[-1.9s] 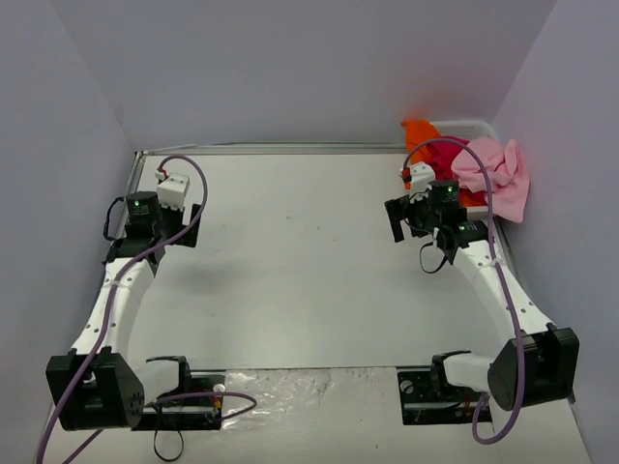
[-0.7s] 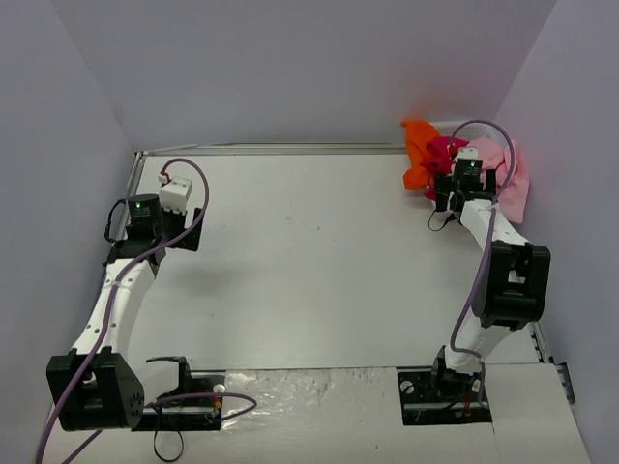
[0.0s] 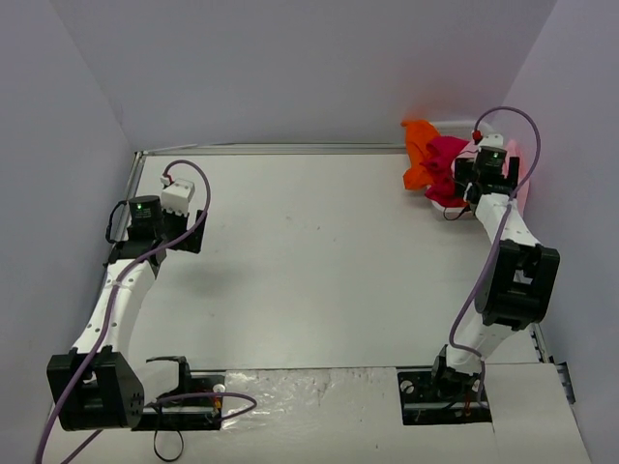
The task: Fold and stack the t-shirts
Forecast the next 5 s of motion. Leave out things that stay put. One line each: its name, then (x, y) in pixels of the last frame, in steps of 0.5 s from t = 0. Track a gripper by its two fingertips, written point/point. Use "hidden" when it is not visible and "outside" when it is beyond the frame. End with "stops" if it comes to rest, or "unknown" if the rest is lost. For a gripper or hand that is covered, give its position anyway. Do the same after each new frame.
pink t-shirt: (495, 176) (495, 174) (496, 172) (496, 171) (495, 177) (475, 195) (408, 214) (342, 237) (309, 272) (304, 280) (304, 280)
robot's right gripper: (469, 187)/(507, 187) (475, 184)/(503, 186) (484, 189)/(501, 190) (498, 184)/(501, 185) (478, 177)/(481, 177) (501, 128)/(505, 128) (434, 111)/(437, 110) (339, 199)/(341, 196) (342, 239)/(357, 214) (344, 266)/(355, 243) (336, 251)/(347, 235)

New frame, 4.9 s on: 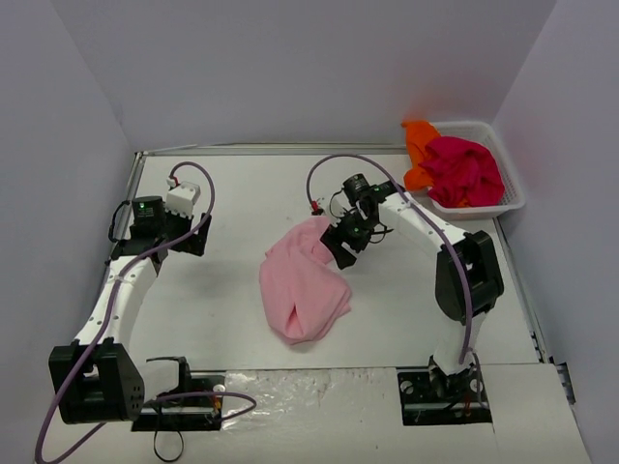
pink t-shirt: (304, 280) (304, 280) (304, 280) (304, 280) (304, 281) (304, 282) (308, 276) (352, 230) stops
robot's left gripper: (170, 229)/(204, 238) (171, 229)/(204, 239) (171, 229)/(204, 239) (171, 229)/(204, 239) (171, 229)/(204, 239) (171, 229)/(204, 239) (171, 229)/(204, 239) (171, 229)/(204, 239) (207, 230)/(236, 243) (254, 235)/(279, 243) (278, 247)/(300, 248)
robot's right gripper: (340, 266)/(351, 249) (331, 244)/(343, 230) (334, 246)/(342, 237) (337, 245)/(340, 242) (332, 249)/(339, 241) (326, 252)/(327, 250) (334, 231)/(335, 229) (387, 171)/(389, 169) (389, 179)/(391, 177) (394, 177)/(396, 175) (396, 178)/(398, 176)

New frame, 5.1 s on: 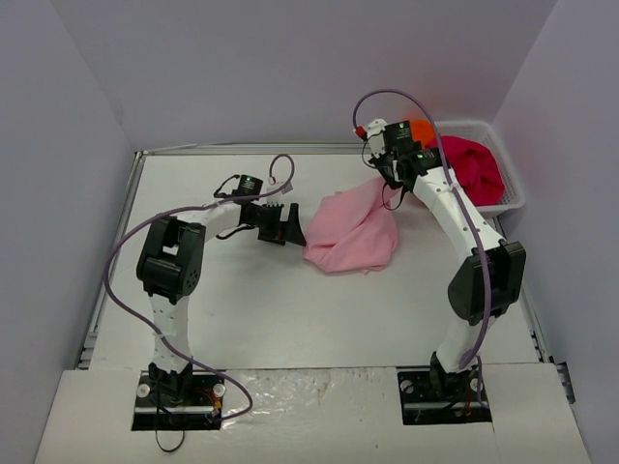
pink t-shirt: (352, 230) (356, 231) (338, 234) (304, 203) (316, 225) (335, 240) (338, 240) (338, 240) (338, 240) (338, 240) (348, 242)
robot's left gripper: (286, 245)/(308, 245) (316, 252)/(319, 252) (293, 245)/(295, 245) (245, 164)/(247, 165) (230, 219)/(254, 238) (238, 221)/(260, 240) (231, 217)/(253, 230) (206, 222)/(231, 229) (199, 222)/(224, 228) (199, 224)/(224, 230) (211, 216)/(233, 223)
robot's right gripper: (396, 178)/(398, 177) (396, 179)/(398, 177) (399, 179)/(401, 177) (398, 156)/(400, 155) (403, 179)/(406, 177) (391, 204)/(414, 187) (354, 208)/(372, 188) (318, 241)/(328, 224) (304, 245)/(312, 230) (313, 243)/(314, 242) (357, 258)/(358, 256)

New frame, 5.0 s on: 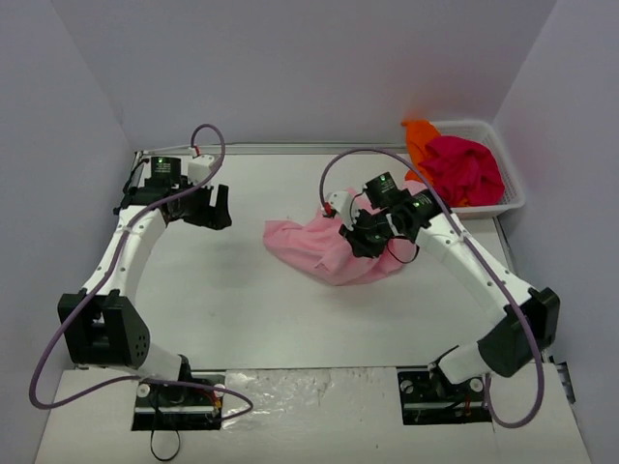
pink t-shirt: (348, 242) (349, 248) (349, 249) (349, 249) (339, 247) (295, 225) (293, 248) (294, 254) stops
robot's left gripper: (209, 216)/(232, 223) (260, 219)/(278, 227) (292, 226)/(308, 235) (318, 226)/(330, 234) (319, 232)/(320, 232) (217, 193)/(219, 193) (230, 257)/(237, 260) (227, 241)/(237, 246) (178, 221)/(193, 221) (161, 234)/(178, 232) (161, 237)/(178, 235)
robot's right gripper: (354, 255)/(355, 253) (375, 269)/(376, 267) (378, 274)/(379, 272) (378, 276)/(379, 274) (380, 274)/(381, 272) (384, 239)/(385, 237) (385, 275)/(394, 262) (372, 236)/(381, 221) (325, 231)/(333, 214) (301, 237)/(307, 220) (294, 235)/(301, 216)

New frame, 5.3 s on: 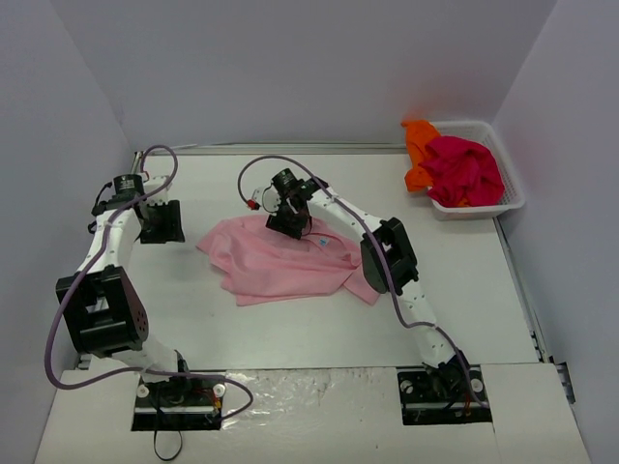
pink t-shirt: (294, 254) (294, 254) (294, 254) (294, 254) (294, 254) (294, 255) (295, 255) (289, 235) (286, 212) (290, 217) (290, 236)
robot's left gripper: (165, 242)/(182, 240) (168, 242)/(184, 240) (169, 240)/(185, 238) (171, 241)/(188, 239) (188, 245)/(202, 240) (203, 240)/(208, 238) (207, 243)/(208, 243) (197, 212)/(198, 212) (161, 172)/(163, 172) (165, 222)/(167, 222) (167, 207)/(168, 207)
robot's right gripper: (292, 237)/(297, 222) (294, 232)/(294, 230) (294, 234)/(296, 226) (298, 227)/(298, 225) (306, 210)/(306, 208) (307, 212)/(308, 210) (313, 212)/(314, 210) (331, 176)/(333, 174) (386, 136)/(388, 134) (416, 202)/(419, 200) (393, 178)/(395, 176)

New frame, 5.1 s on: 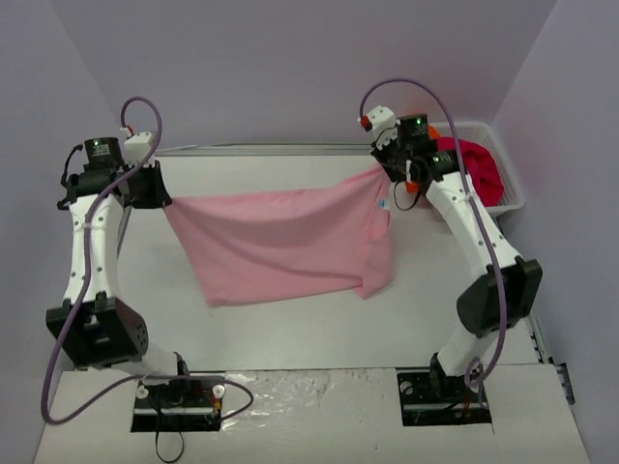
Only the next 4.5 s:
pink t-shirt: (290, 241) (294, 183) (316, 237) (322, 246) (322, 246) (322, 246) (317, 246) (310, 253) (312, 268) (313, 268)
robot's left gripper: (169, 200)/(170, 200) (153, 147)/(155, 147) (160, 248)/(193, 279) (195, 219)/(217, 232) (231, 192)/(245, 198) (260, 180)/(266, 182) (253, 192)/(259, 194) (231, 178)/(238, 180) (228, 182)/(236, 184) (247, 167)/(262, 171)
robot's right gripper: (388, 165)/(390, 164) (395, 116)/(397, 114) (411, 246)/(445, 213) (388, 221)/(416, 193) (372, 209)/(373, 208) (381, 208)/(383, 207) (363, 217)/(364, 216) (338, 235)/(339, 234) (340, 260)/(340, 258) (365, 215)/(372, 206)

